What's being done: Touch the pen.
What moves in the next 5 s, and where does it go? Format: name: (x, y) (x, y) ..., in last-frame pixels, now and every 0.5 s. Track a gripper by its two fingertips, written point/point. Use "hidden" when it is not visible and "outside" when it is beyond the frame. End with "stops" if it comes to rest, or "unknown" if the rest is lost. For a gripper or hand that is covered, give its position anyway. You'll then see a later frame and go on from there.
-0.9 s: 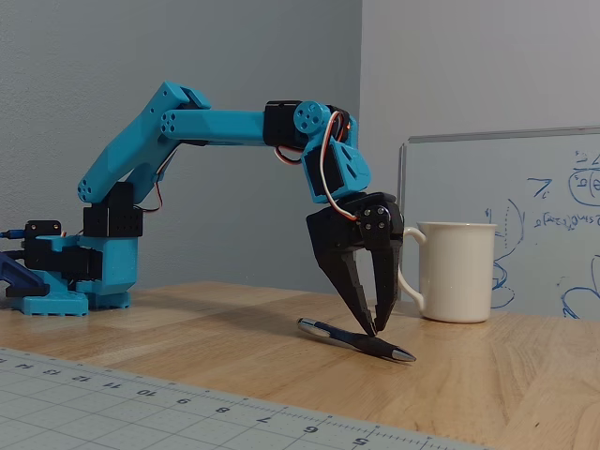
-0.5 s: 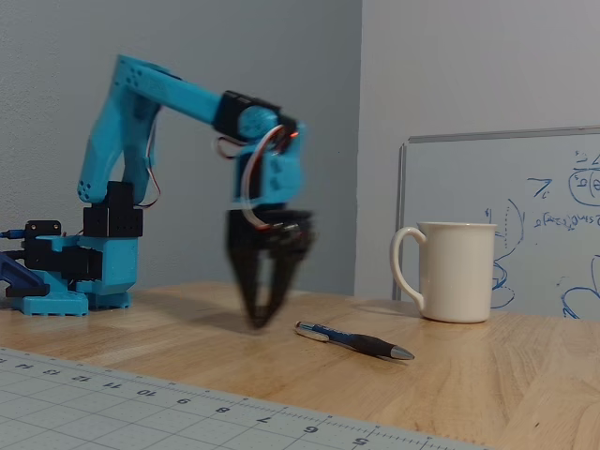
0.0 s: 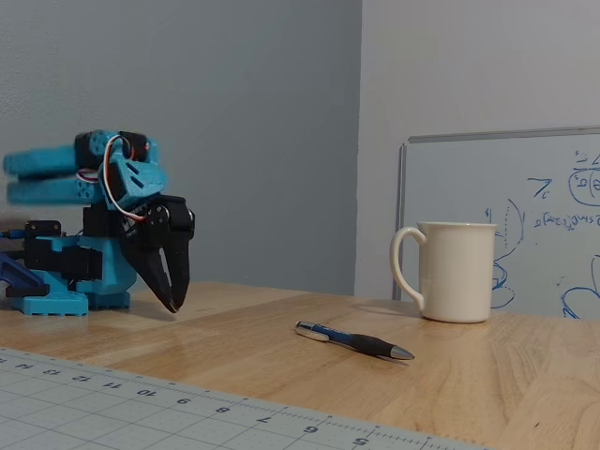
black robot gripper: (173, 312)/(178, 309) (178, 311)/(184, 305) (183, 302)/(188, 296) (187, 291)/(192, 286) (245, 228)/(250, 223) (319, 271)/(325, 266) (329, 308)/(335, 304) (331, 327)/(338, 323) (329, 336)/(336, 334) (329, 338)/(336, 337) (331, 334)/(338, 332)

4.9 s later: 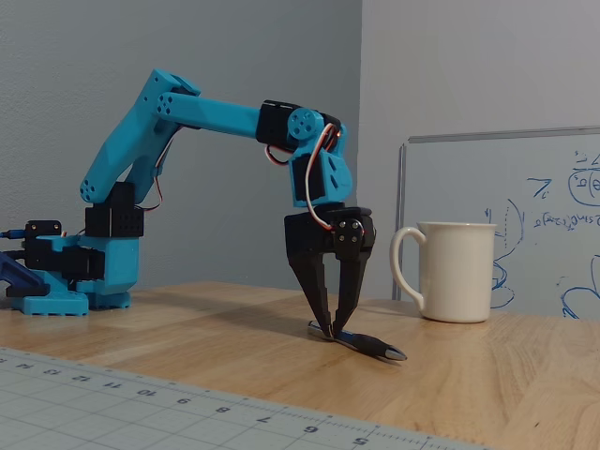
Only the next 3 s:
black robot gripper: (329, 338)/(336, 337) (340, 316)/(348, 312) (341, 317)/(348, 312) (337, 327)/(345, 323) stops

